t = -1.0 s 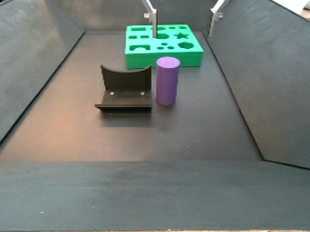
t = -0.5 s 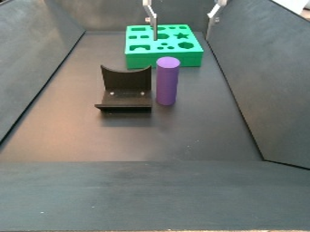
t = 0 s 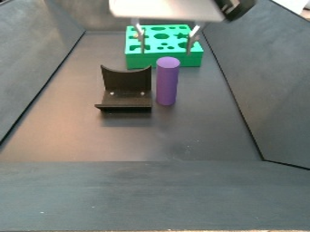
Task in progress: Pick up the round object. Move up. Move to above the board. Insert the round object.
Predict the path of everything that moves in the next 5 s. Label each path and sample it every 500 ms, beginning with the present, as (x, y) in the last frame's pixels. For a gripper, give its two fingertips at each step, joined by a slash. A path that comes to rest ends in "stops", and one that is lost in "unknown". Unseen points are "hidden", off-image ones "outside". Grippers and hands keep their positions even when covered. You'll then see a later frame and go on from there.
purple cylinder: (167, 81) (167, 81) (166, 81) (168, 82) (168, 75) (170, 57) (174, 36) (178, 16) (183, 0) hidden hidden
gripper: (145, 52)/(183, 54) (145, 71)/(181, 72) (158, 76)/(174, 76) (159, 75)/(175, 76) (159, 71)/(175, 71) (160, 51)/(177, 52) (164, 23)/(183, 24) outside outside outside outside

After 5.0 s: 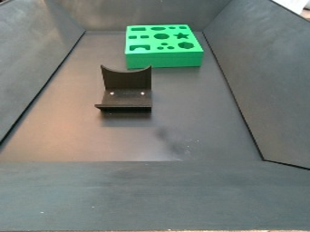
purple cylinder: hidden hidden hidden hidden (170, 3) (168, 6) (165, 8) (164, 15) (164, 20) (163, 22) (162, 28)
gripper: outside outside outside outside outside outside outside (157, 8)/(169, 9) (158, 14)/(169, 15) (156, 16)/(167, 17) (157, 24)/(168, 24)

